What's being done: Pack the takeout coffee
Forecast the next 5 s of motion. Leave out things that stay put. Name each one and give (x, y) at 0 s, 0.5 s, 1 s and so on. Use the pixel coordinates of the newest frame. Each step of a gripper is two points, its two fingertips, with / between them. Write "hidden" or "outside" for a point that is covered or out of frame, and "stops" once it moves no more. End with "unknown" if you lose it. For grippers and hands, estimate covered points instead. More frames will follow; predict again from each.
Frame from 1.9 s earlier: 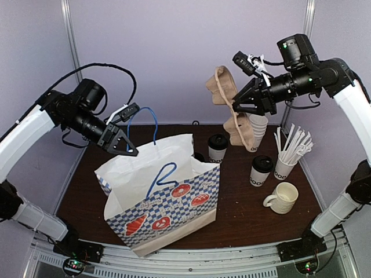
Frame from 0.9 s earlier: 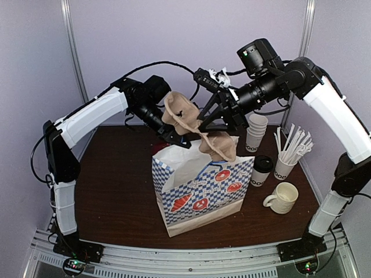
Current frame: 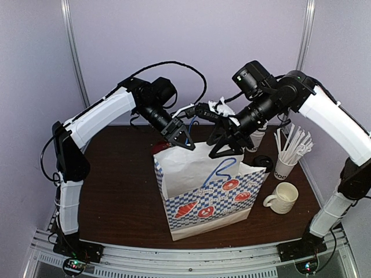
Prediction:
blue checkered paper bag: (206, 189) (193, 185) (185, 194) (184, 190) (179, 178) (176, 173) stops
brown cardboard cup carrier: hidden (180, 195) (172, 196) (171, 198) (170, 200) hidden hidden hidden hidden hidden hidden
robot's left gripper: (193, 149)/(193, 149) (172, 135)/(172, 135) (184, 186)/(184, 186) (174, 164)/(174, 164) (166, 142)/(166, 142) (162, 129)/(167, 140) (141, 107)/(154, 124) (136, 115)/(152, 132) (133, 110)/(150, 126) (135, 111)/(152, 127) (136, 113)/(153, 128)
robot's right gripper: (211, 157)/(208, 144) (237, 146)/(232, 126) (248, 144)/(245, 126) (250, 144)/(245, 125) (244, 144)/(240, 127) (239, 140)/(241, 127) (260, 162)/(261, 147) (267, 170)/(264, 151) (266, 169)/(262, 152) (266, 168)/(262, 151) (265, 170)/(262, 155)

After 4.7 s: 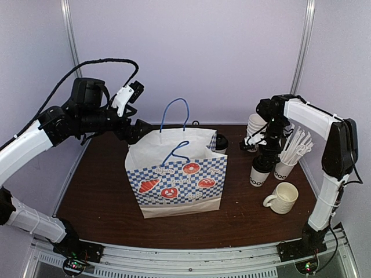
blue checkered paper bag: (176, 173) (176, 173) (176, 173) (176, 173) (176, 173) (176, 173) (177, 172) (182, 171) (185, 178) (188, 189) (196, 209)
brown cardboard cup carrier: hidden hidden hidden hidden hidden hidden hidden hidden (175, 193) (176, 200) (179, 205)
white coffee cup with black lid: (261, 171) (261, 172) (261, 173) (257, 163) (254, 132) (228, 116) (195, 126) (185, 137) (190, 172) (200, 193) (202, 203)
robot's left gripper: (136, 112)/(153, 128) (137, 113)/(153, 129) (137, 113)/(154, 129) (135, 111)/(151, 128) (152, 110)/(163, 123) (149, 122)/(154, 129) (155, 135)/(155, 135) (156, 135)/(156, 135) (157, 140)/(158, 142) (151, 117)/(159, 128) (153, 126)/(164, 137)
robot's right gripper: (265, 169)/(262, 152) (265, 170)/(262, 157) (264, 171)/(262, 158) (264, 165)/(263, 151) (268, 132)/(269, 116) (245, 120)/(241, 100) (209, 128)/(207, 109) (195, 141)/(194, 120) (202, 179)/(195, 156) (215, 205)/(204, 181) (213, 213)/(202, 191)

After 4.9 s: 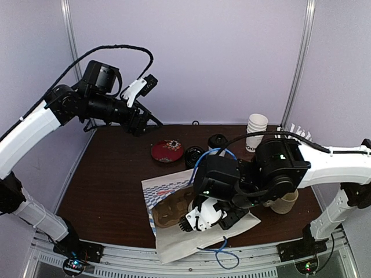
blue checkered paper bag: (196, 210) (196, 207) (196, 206) (195, 203) (195, 199) (190, 186) (184, 172) (184, 174) (196, 188) stops
brown cardboard cup carrier: (179, 205) (179, 205) (179, 205) (179, 204) (178, 203) (176, 199) (174, 195) hidden hidden hidden hidden
robot's left gripper: (150, 115)/(161, 126) (154, 127)/(165, 137) (155, 131)/(166, 141) (155, 132)/(166, 142) (155, 133)/(166, 143) (153, 136)/(164, 146) (143, 133)/(154, 143) (133, 131)/(145, 141) (130, 133)/(141, 142) stops
robot's right gripper: (215, 216)/(203, 194) (212, 208)/(201, 188) (208, 206)/(199, 185) (207, 207)/(199, 186) (206, 205)/(200, 184) (203, 205)/(197, 185) (196, 196)/(191, 177) (196, 195)/(192, 178) (208, 206)/(204, 190) (206, 209)/(202, 192) (206, 210)/(202, 193)

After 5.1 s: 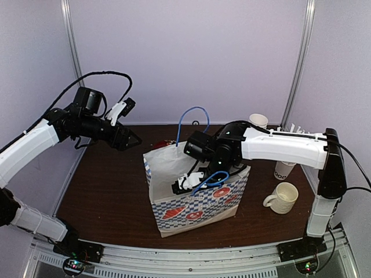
blue checkered paper bag: (196, 188) (197, 189) (202, 196) (202, 196) (204, 191) (193, 183) (188, 184) (192, 201) (195, 215) (196, 215) (196, 218)
brown cardboard cup carrier: hidden hidden hidden hidden hidden hidden (176, 199) (178, 206) (180, 213) stops
white coffee cup with black lid: hidden hidden hidden hidden hidden hidden (196, 193) (199, 202) (202, 211) stops
robot's left gripper: (130, 134)/(141, 142) (131, 134)/(141, 141) (151, 115)/(158, 122) (182, 134)/(188, 144) (194, 134)/(194, 134) (182, 125)/(182, 125) (185, 149)/(185, 149) (195, 187)/(195, 187) (198, 197)/(198, 197) (198, 194)/(198, 194) (200, 211)/(200, 211)
robot's right gripper: (206, 210)/(202, 193) (208, 212)/(203, 188) (206, 190)/(203, 164) (224, 178)/(217, 149) (257, 140)/(254, 114) (254, 137)/(258, 118) (252, 137)/(257, 119) (250, 138)/(255, 121) (249, 139)/(254, 123) (250, 143)/(253, 126) (256, 154)/(256, 137)

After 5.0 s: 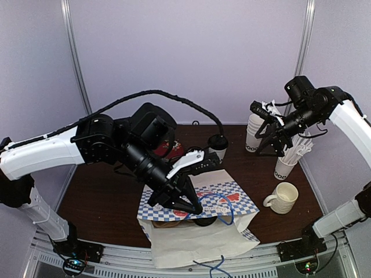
blue checkered paper bag: (197, 220) (188, 189) (184, 177) (177, 170) (172, 165) stops
brown cardboard cup carrier: (180, 214) (176, 200) hidden hidden hidden hidden hidden hidden hidden hidden hidden
white coffee cup with black lid: (202, 213) (197, 194) hidden hidden hidden hidden hidden hidden hidden hidden hidden
white coffee cup with black lid: (217, 149) (217, 149) (217, 149) (217, 149) (217, 149) (217, 149) (217, 149) (217, 149) (217, 149) (225, 143) (238, 154)
robot's left gripper: (200, 211)/(200, 211) (190, 172)/(190, 172) (160, 135)/(160, 135) (146, 126)/(146, 126) (156, 113)/(157, 114) (140, 104)/(154, 116) (112, 120)/(131, 134) (115, 120)/(134, 133) (118, 121)/(136, 135) (119, 121)/(136, 134) (115, 117)/(133, 129)
robot's right gripper: (256, 154)/(256, 137) (253, 151)/(254, 136) (247, 148)/(252, 134) (237, 144)/(246, 132) (232, 141)/(243, 130) (226, 142)/(237, 131) (216, 143)/(226, 131) (214, 147)/(224, 136) (215, 146)/(223, 137) (219, 145)/(226, 136) (241, 139)/(248, 127)

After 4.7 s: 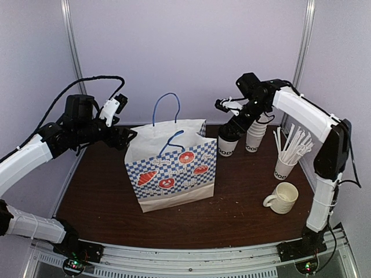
white coffee cup with black lid: (228, 140) (247, 167) (206, 206) (176, 218) (171, 220) stops
robot's left gripper: (119, 120)/(136, 134) (115, 108)/(132, 119) (113, 111)/(129, 120) (98, 116)/(114, 128) (105, 124)/(118, 136) (152, 166)/(151, 194) (163, 195)/(157, 221) (173, 199)/(167, 223) (172, 203)/(166, 224) (172, 204)/(167, 224) (177, 203)/(172, 224)
robot's right gripper: (227, 136)/(235, 126) (252, 164)/(255, 150) (218, 211)/(210, 192) (175, 225)/(167, 207) (179, 229)/(167, 204) (232, 204)/(219, 177) (243, 179)/(243, 159) (244, 175)/(243, 155) (243, 176)/(242, 157) stops

